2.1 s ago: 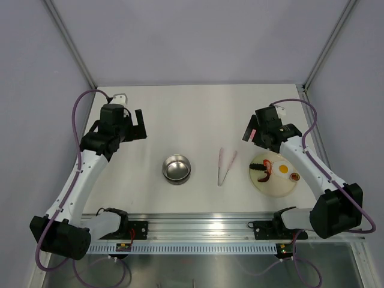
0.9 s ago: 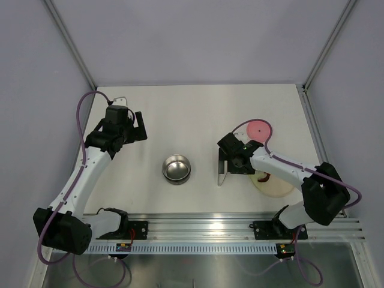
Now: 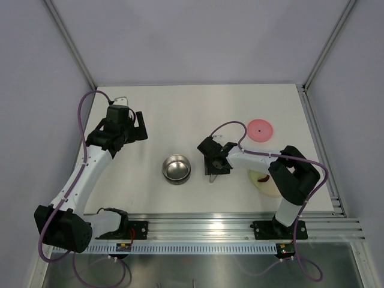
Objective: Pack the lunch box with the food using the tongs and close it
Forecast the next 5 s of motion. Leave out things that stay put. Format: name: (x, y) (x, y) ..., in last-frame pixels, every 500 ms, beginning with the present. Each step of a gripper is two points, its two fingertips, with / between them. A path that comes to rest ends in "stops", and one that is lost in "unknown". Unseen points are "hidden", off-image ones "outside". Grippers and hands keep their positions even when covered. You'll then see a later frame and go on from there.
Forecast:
pink-tipped metal tongs: (214, 164) (210, 162) (209, 161) (209, 161) (209, 161) (207, 161) (196, 160) stops
round cream plate: (274, 174) (274, 174) (274, 174) (274, 174) (272, 175) (259, 175) (233, 166) (233, 166) (233, 166) (231, 157) (228, 142)
toy fried egg: hidden hidden hidden hidden hidden (270, 174) (242, 169) (242, 169) hidden hidden hidden
small sushi roll with orange top: hidden hidden hidden hidden hidden (276, 184) (239, 180) (239, 180) hidden hidden hidden
red-orange toy shrimp: hidden hidden hidden hidden hidden (257, 166) (235, 156) (235, 156) (235, 156) hidden hidden
dark red curved tentacle: (264, 178) (264, 178) (264, 178) (264, 178) (262, 177) (248, 173) (221, 160) (221, 160) (221, 160) hidden hidden
robot's right gripper: (210, 173)/(221, 172) (205, 172)/(216, 170) (211, 157)/(229, 158) (233, 166)/(251, 172) (232, 172)/(251, 177) (219, 161)/(237, 163) (199, 148)/(216, 150) (234, 166)/(253, 171) (230, 193)/(251, 194) (222, 187)/(242, 188) (219, 163)/(237, 163)

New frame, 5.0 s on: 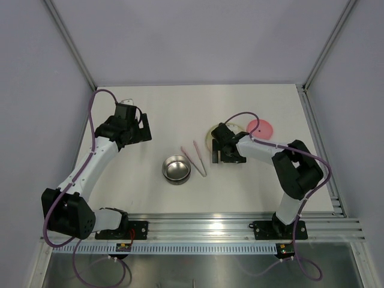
pink-tipped metal tongs: (196, 160) (196, 160) (196, 160) (196, 160) (196, 159) (202, 164) (212, 171) stops
round cream plate: (228, 141) (226, 132) stops
robot's right gripper: (219, 161)/(237, 161) (214, 151)/(232, 149) (195, 158)/(214, 152) (195, 177)/(210, 170) (194, 170)/(205, 166) (204, 170)/(205, 169) (214, 182)/(223, 179) (208, 185)/(226, 180) (207, 180)/(221, 176) (204, 179)/(220, 174) (208, 178)/(218, 175)

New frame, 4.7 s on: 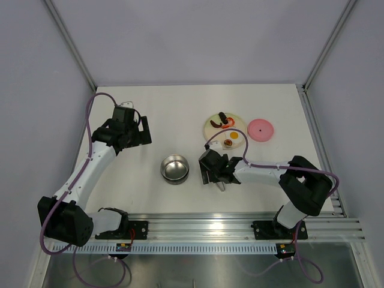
pink-tipped metal tongs: (215, 173) (213, 174) (216, 174) (219, 173) (226, 157) (233, 145) (241, 138) (241, 139) (236, 144) (233, 149) (233, 155)
round steel lunch box: (175, 169) (175, 169) (175, 169) (175, 169) (175, 169) (175, 169) (176, 169) (185, 171) (194, 172) (199, 172) (199, 172)
robot's left gripper: (127, 143)/(148, 139) (127, 144)/(148, 140) (128, 146)/(149, 143) (127, 146)/(148, 143) (131, 153)/(152, 149) (135, 163)/(155, 157) (141, 170)/(160, 164) (155, 171)/(174, 166) (166, 166)/(184, 162) (162, 159)/(181, 155) (159, 156)/(179, 153)
robot's right gripper: (206, 178)/(220, 175) (211, 178)/(216, 177) (215, 181)/(219, 180) (217, 177)/(220, 177) (223, 161)/(227, 160) (229, 145)/(233, 145) (239, 143)/(242, 143) (238, 142)/(242, 142) (235, 144)/(240, 144) (231, 152)/(240, 152) (232, 154)/(241, 154)

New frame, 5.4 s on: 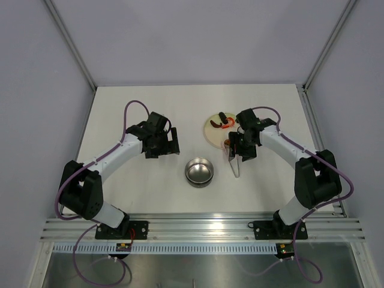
pink-tipped metal tongs: (232, 159) (232, 159) (230, 156) (229, 151) (228, 151) (225, 160) (214, 177) (210, 185) (208, 186) (207, 180) (217, 176)
small sushi roll with orange top: (228, 143) hidden hidden hidden hidden (217, 143) (201, 162) (195, 173) (193, 176) stops
robot's right gripper: (229, 160)/(242, 160) (225, 166)/(240, 165) (228, 164)/(235, 164) (227, 156)/(233, 155) (225, 156)/(231, 155) (223, 164)/(229, 162) (213, 188)/(219, 185) (210, 193)/(216, 190) (209, 194)/(216, 190) (208, 187)/(211, 185) (215, 171)/(217, 170)

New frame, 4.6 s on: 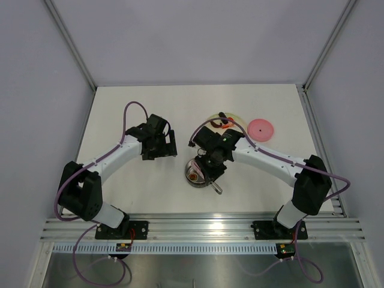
pink-tipped metal tongs: (206, 176) (220, 176) (227, 176) (224, 173) (221, 171) (221, 171) (221, 171) (221, 172) (221, 169) (228, 135) (233, 123)
robot's left gripper: (155, 158)/(175, 155) (155, 158)/(175, 155) (152, 158)/(172, 156) (150, 157)/(170, 155) (150, 150)/(170, 148) (146, 140)/(167, 137) (146, 140)/(167, 137) (146, 141)/(167, 138) (146, 143)/(166, 140) (146, 143)/(166, 140) (143, 141)/(163, 138)
robot's right gripper: (208, 184)/(210, 182) (219, 172)/(222, 171) (226, 182)/(230, 180) (218, 179)/(227, 177) (214, 175)/(232, 171) (217, 177)/(235, 175) (213, 177)/(231, 175) (216, 177)/(228, 177) (223, 181)/(223, 181) (230, 142)/(230, 142) (233, 126)/(235, 126)

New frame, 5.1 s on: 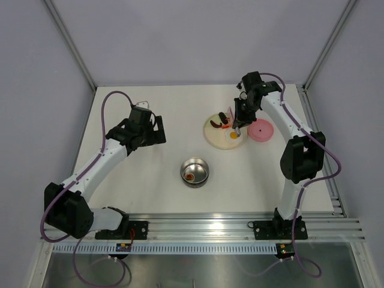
pink-tipped metal tongs: (234, 121) (234, 120) (231, 118) (227, 118) (228, 119) (224, 121) (223, 121) (224, 118) (221, 125) (210, 151) (205, 172)
black spiky sea cucumber: (223, 118) (223, 118) (223, 118) (223, 118) (223, 118) (221, 118) (220, 117) (221, 114) (217, 119) (203, 145) (197, 166)
robot's right gripper: (235, 127)/(237, 128) (234, 125)/(238, 125) (231, 123)/(236, 123) (228, 123)/(234, 123) (230, 125)/(236, 125) (224, 125)/(230, 124) (223, 126)/(227, 125) (226, 121)/(230, 120) (224, 132)/(228, 131) (211, 158)/(216, 156) (209, 177)/(213, 176)

